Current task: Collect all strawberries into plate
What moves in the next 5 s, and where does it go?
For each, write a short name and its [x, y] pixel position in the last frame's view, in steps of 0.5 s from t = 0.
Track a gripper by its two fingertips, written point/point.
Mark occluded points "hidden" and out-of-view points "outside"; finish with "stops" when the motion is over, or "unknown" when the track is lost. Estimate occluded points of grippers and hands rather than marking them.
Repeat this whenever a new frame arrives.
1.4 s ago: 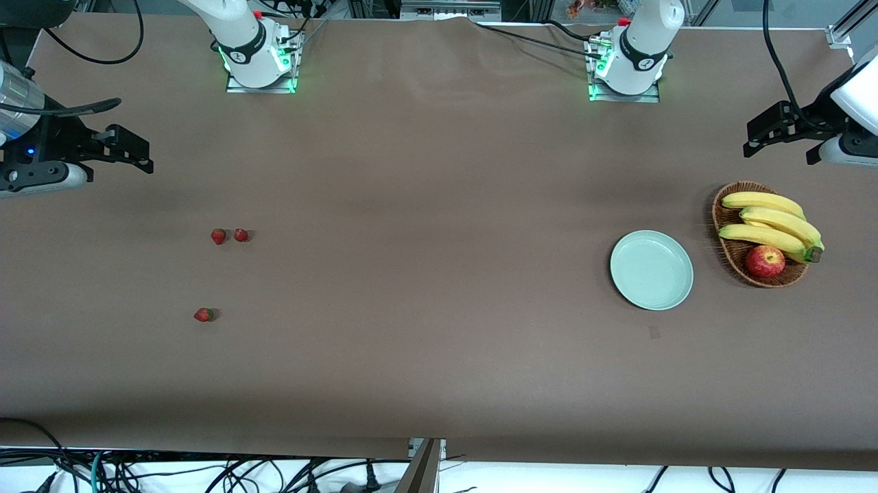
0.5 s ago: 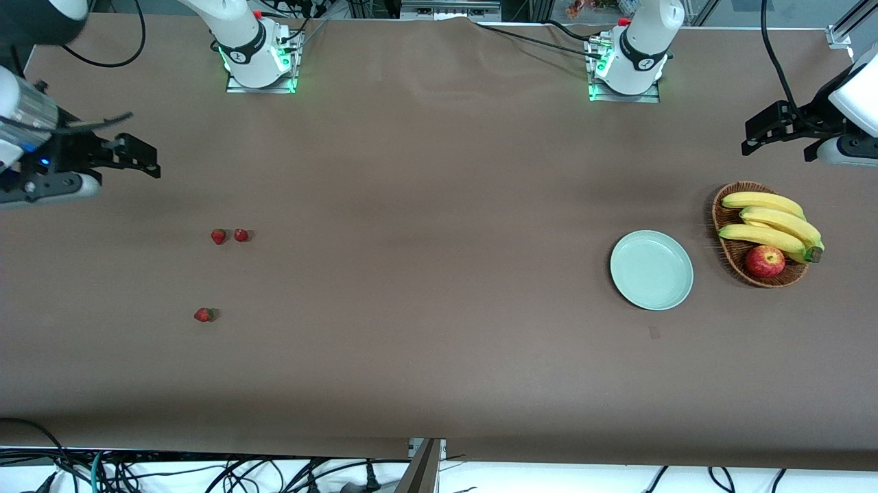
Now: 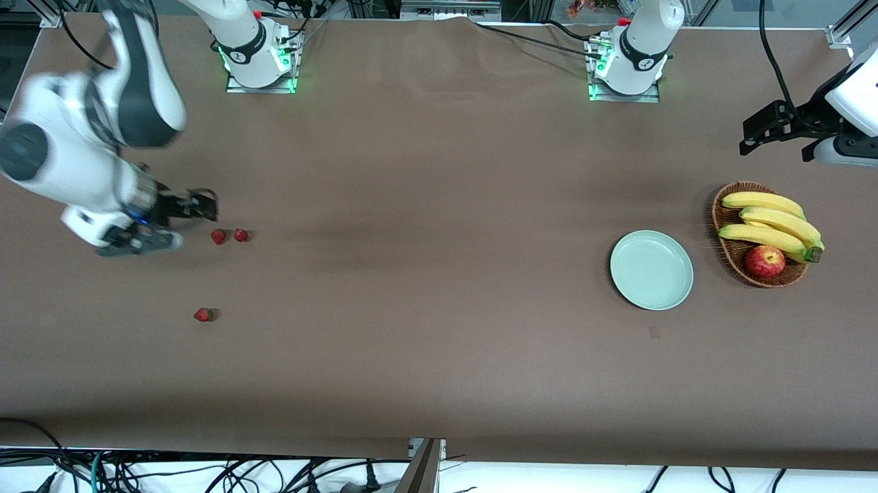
red strawberry: [241, 236] [241, 236] [241, 236] [241, 236] [241, 236] [243, 240] [285, 261] [380, 270] [469, 258] [514, 237] [530, 239]
robot's right gripper: [170, 224]/[213, 219] [215, 249]/[251, 245] [226, 236]/[256, 233] [230, 237]/[255, 235] [235, 237]/[251, 236] [239, 241]/[251, 240] [276, 261]/[289, 261] [375, 270]/[387, 271] [466, 263]/[478, 265] [516, 237]/[527, 238] [513, 238]/[533, 240]

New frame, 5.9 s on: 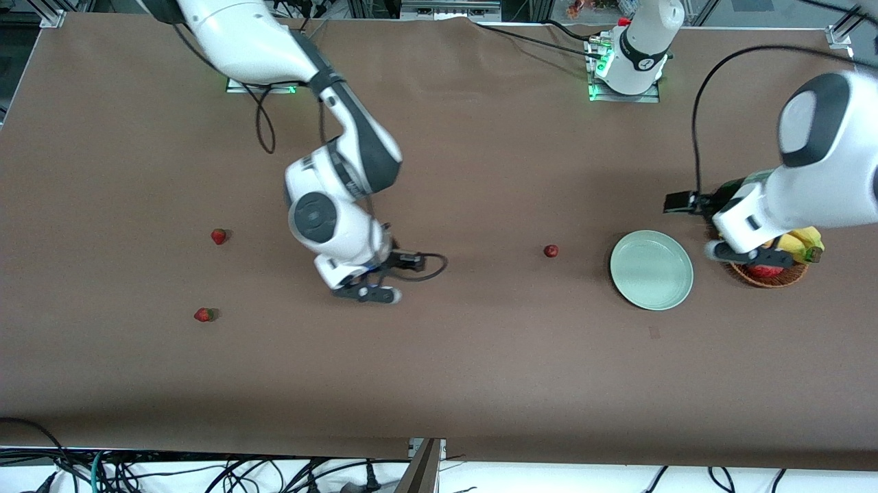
red strawberry: [218, 237] hidden hidden [218, 238] [220, 240] [232, 245] [301, 255] [373, 263] [457, 261] [517, 242] [543, 268]
robot's left gripper: [664, 209]/[708, 215] [569, 243]/[610, 248] [539, 251]/[576, 256] [537, 247]/[572, 252] [545, 249]/[559, 251] [556, 245]/[568, 247] [632, 249]/[646, 251] [670, 258]/[682, 262] [655, 256]/[671, 263] [654, 253]/[689, 268] [631, 244]/[665, 258]
robot's right gripper: [386, 266]/[415, 269] [283, 266]/[311, 266] [216, 246]/[243, 244] [204, 238]/[229, 234] [214, 236]/[228, 234] [220, 245]/[232, 242] [281, 260]/[293, 259] [381, 262]/[392, 263] [461, 262]/[472, 265] [520, 233]/[531, 235] [514, 236]/[533, 240]

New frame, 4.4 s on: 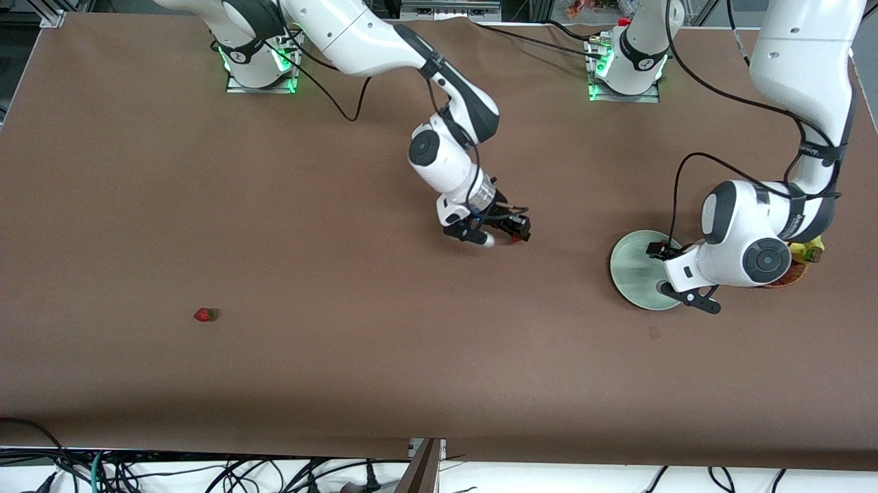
red strawberry: [513, 238] [543, 267] [542, 274] [542, 278] hidden hidden hidden hidden hidden hidden hidden
robot's left gripper: [653, 254]/[688, 268] [635, 245]/[669, 259] [587, 251]/[621, 264] [540, 264]/[573, 280] [521, 262]/[552, 277] [525, 263]/[546, 273] [532, 267]/[543, 272] [585, 259]/[598, 264] [651, 263]/[664, 269] [673, 281]/[684, 289] [663, 274]/[691, 297]
robot's right gripper: [517, 236]/[527, 238] [515, 235]/[533, 239] [479, 253]/[499, 259] [411, 274]/[434, 278] [307, 290]/[331, 287] [204, 312]/[227, 302] [187, 323]/[210, 312] [193, 324]/[214, 314] [201, 323]/[215, 316] [229, 314]/[243, 308] [266, 304]/[281, 300]

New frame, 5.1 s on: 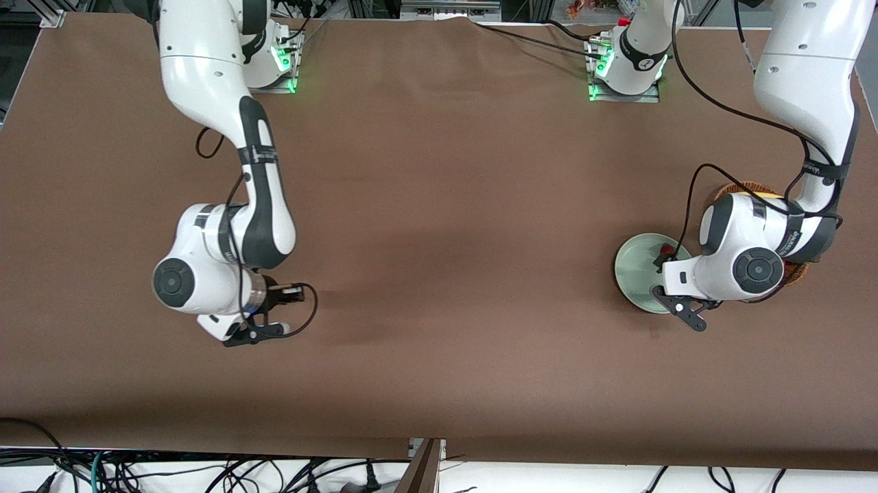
robot's left gripper: [662, 271]/[692, 296] [644, 262]/[679, 283] [598, 255]/[635, 269] [579, 255]/[615, 267] [573, 255]/[609, 266] [560, 249]/[597, 256] [526, 232]/[561, 232] [515, 219]/[548, 216] [512, 215]/[537, 214] [520, 219]/[539, 218] [526, 222]/[539, 222]
robot's right gripper: [282, 301]/[296, 298] [358, 282]/[372, 283] [440, 268]/[453, 271] [492, 244]/[504, 248] [500, 236]/[523, 244] [472, 250]/[496, 261] [383, 259]/[414, 270] [290, 249]/[333, 252] [203, 203]/[253, 205] [139, 171]/[189, 169] [105, 167]/[157, 163]

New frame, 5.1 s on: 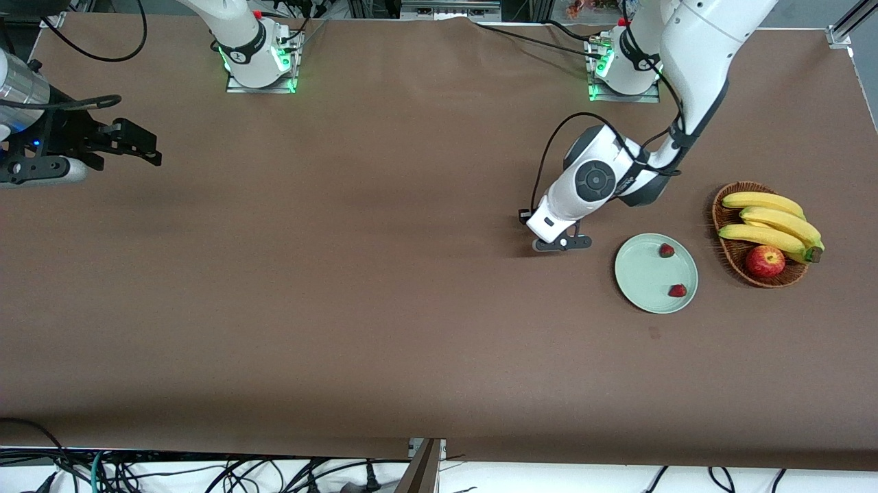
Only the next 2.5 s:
robot's left gripper: [529, 223]/[542, 222] [595, 236]/[611, 237] [633, 254]/[647, 259] [622, 263]/[643, 269] [638, 261]/[679, 273] [700, 215]/[757, 225]
robot's right gripper: [105, 166]/[157, 162] [97, 164]/[152, 160] [92, 165]/[149, 160] [86, 165]/[143, 161] [85, 174]/[143, 170] [85, 175]/[142, 171]

